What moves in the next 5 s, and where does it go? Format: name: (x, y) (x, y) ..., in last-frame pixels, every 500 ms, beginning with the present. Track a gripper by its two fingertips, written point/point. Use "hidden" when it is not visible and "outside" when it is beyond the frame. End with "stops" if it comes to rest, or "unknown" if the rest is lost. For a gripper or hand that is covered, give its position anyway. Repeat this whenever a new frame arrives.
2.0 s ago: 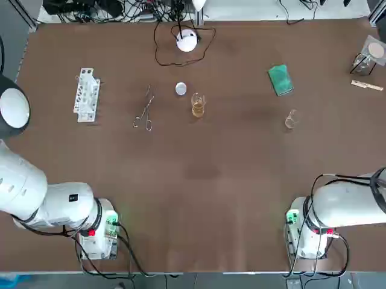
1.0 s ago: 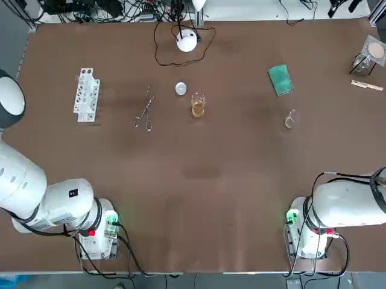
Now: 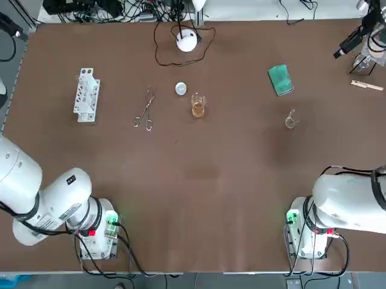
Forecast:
left gripper: outside outside outside (61, 67)/(58, 83) (72, 69)/(69, 86) (80, 72)/(77, 87) (83, 74)/(81, 87) (84, 76)/(83, 86) stops
right gripper: (335, 57)/(338, 53) (326, 72)/(329, 76) (318, 87)/(321, 99) (311, 100)/(314, 118) (307, 111)/(310, 130) (301, 114)/(305, 132) (299, 112)/(302, 131) (297, 110)/(299, 128) (294, 111)/(296, 129) (292, 110)/(294, 129) (287, 110)/(289, 128)

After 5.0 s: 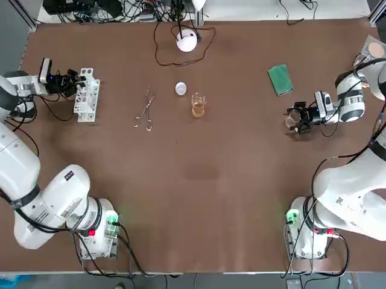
clear glass test tube: (80, 87) (80, 87) (80, 87) (80, 84) (78, 78) (76, 74) (74, 68) (91, 65) (112, 62) (132, 62) (147, 70)
small clear glass beaker: (293, 119) (293, 119) (293, 119) (293, 119) (293, 119) (293, 119) (293, 119) (293, 118) (293, 117) (290, 113) (280, 107)
left gripper: (86, 78)/(85, 85) (84, 79)/(84, 85) (84, 78)/(83, 83) (83, 76)/(82, 79) (80, 69)/(79, 72) (78, 65)/(77, 69) (75, 60)/(74, 64) (92, 55)/(90, 59) (114, 51)/(112, 55) (134, 51)/(133, 55) (151, 59)/(149, 63)
right gripper: (287, 110)/(289, 128) (286, 110)/(289, 128) (286, 111)/(288, 130) (285, 113)/(287, 132) (285, 113)/(288, 132) (285, 113)/(288, 130) (285, 115)/(287, 129) (286, 114)/(287, 127) (287, 113)/(288, 126) (285, 109)/(285, 123) (274, 104)/(274, 116)

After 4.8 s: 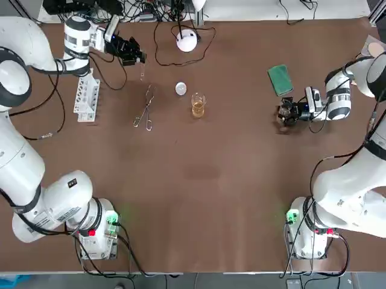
clear glass test tube: (143, 67) (153, 74) (162, 76) (167, 81) (173, 87) (175, 92) (175, 94) (179, 97) stops
small clear glass beaker: (285, 109) (272, 104) (260, 102) (253, 101) (245, 101) (241, 101) (238, 102) (236, 104) (232, 104) (230, 104) (229, 104)
left gripper: (146, 56)/(145, 61) (158, 63)/(156, 67) (171, 64)/(168, 68) (178, 70)/(176, 74) (183, 79)/(181, 82) (186, 88)/(182, 90) (186, 90)/(182, 92) (189, 94)/(185, 96) stops
right gripper: (279, 105)/(279, 118) (267, 101)/(267, 113) (254, 100)/(254, 111) (247, 99)/(247, 109) (239, 99)/(239, 109) (235, 99)/(235, 109) (233, 101)/(232, 110) (231, 103)/(230, 112) (227, 102)/(226, 112) (224, 102)/(224, 112) (224, 102)/(223, 112)

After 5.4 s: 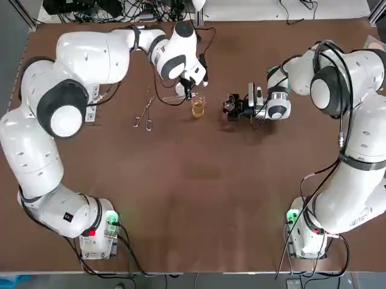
clear glass test tube: (180, 96) (181, 96) (182, 97) (181, 95) (181, 96) (178, 92) (162, 76) (134, 48) (101, 44) (94, 53) (84, 61)
small clear glass beaker: (229, 104) (229, 104) (229, 104) (229, 104) (229, 104) (229, 103) (229, 102) (227, 101) (220, 96) (210, 96) (206, 99)
left gripper: (191, 97)/(187, 98) (192, 98)/(188, 99) (193, 99)/(189, 100) (192, 100)/(188, 100) (192, 100)/(188, 100) (189, 95)/(185, 96) (173, 76)/(169, 78) (144, 46)/(141, 48) (112, 39)/(109, 43) (98, 46)/(96, 51) (86, 54)/(84, 60)
right gripper: (224, 102)/(223, 112) (224, 102)/(223, 112) (224, 102)/(223, 112) (224, 102)/(223, 112) (224, 102)/(223, 112) (224, 102)/(223, 112) (223, 101)/(222, 111) (221, 100)/(221, 109) (214, 95)/(213, 104) (204, 96)/(204, 104) (201, 101)/(200, 108)

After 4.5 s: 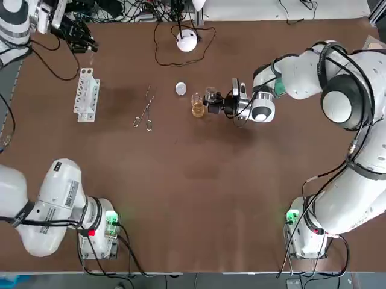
clear glass test tube: (94, 53) (84, 61) (75, 70) (75, 70) (76, 71) (77, 71) (78, 72) (77, 73) (77, 76) (78, 79) (79, 82)
small clear glass beaker: (210, 96) (206, 99) (202, 103) (201, 103) (199, 102) (198, 101) (198, 99) stops
left gripper: (98, 46)/(96, 51) (86, 54)/(84, 60) (74, 63)/(73, 69) (75, 63)/(74, 68) (75, 62)/(74, 67) (76, 62)/(76, 67) (78, 63)/(77, 68) (77, 64)/(76, 69) (77, 67)/(76, 72) (78, 70)/(78, 75) (81, 73)/(80, 78)
right gripper: (204, 96)/(204, 104) (201, 101)/(200, 108) (197, 106)/(196, 112) (195, 106)/(194, 111) (193, 106)/(192, 110) (192, 106)/(191, 107) (192, 105)/(190, 102) (192, 107)/(189, 100) stops

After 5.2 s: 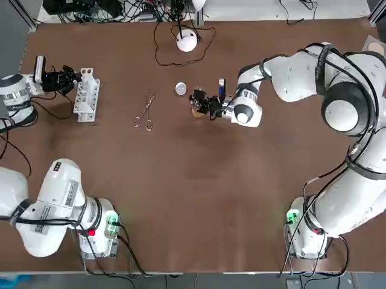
small clear glass beaker: (197, 98) (197, 98) (197, 99) (196, 99) (196, 99) (196, 99) (195, 99) (196, 98) (196, 95) (198, 91) (201, 81)
left gripper: (81, 75)/(81, 79) (84, 78)/(83, 82) (84, 78)/(84, 84) (82, 72)/(81, 86) (71, 60)/(70, 79) (57, 39)/(55, 61) (59, 14)/(57, 37) outside outside outside outside
right gripper: (192, 107)/(189, 98) (192, 107)/(189, 97) (192, 107)/(189, 96) (192, 107)/(189, 96) (192, 107)/(189, 95) (192, 107)/(189, 94) (192, 107)/(189, 93) (193, 105)/(190, 91) (194, 102)/(191, 88) (196, 98)/(193, 84) (197, 87)/(194, 82)

